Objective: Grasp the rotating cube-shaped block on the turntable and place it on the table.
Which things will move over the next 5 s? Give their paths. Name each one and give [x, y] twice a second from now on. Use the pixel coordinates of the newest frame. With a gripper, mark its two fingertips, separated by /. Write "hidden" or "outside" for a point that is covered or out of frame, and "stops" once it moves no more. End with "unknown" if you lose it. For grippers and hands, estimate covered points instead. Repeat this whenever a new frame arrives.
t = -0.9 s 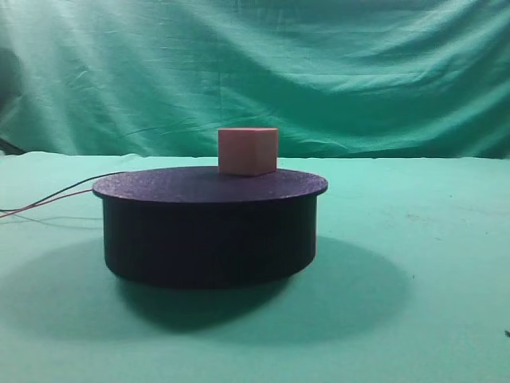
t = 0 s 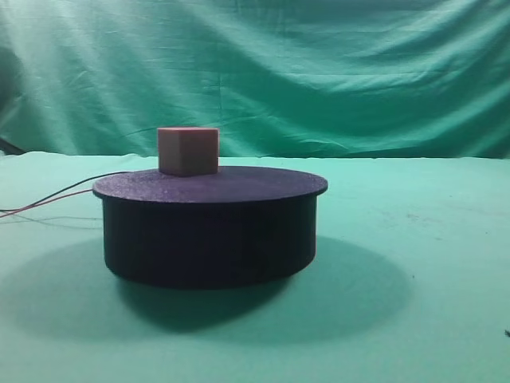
reddish-brown cube block: [188, 151] [163, 154] [156, 158] [182, 161] [227, 162] [277, 141] [370, 46] [443, 161] [451, 217] [449, 223] [449, 223]
robot gripper: outside outside outside outside [261, 66]/[339, 96] [232, 115]/[329, 133] [336, 57]/[399, 51] [404, 175]/[462, 167] [409, 147]/[473, 153] outside outside

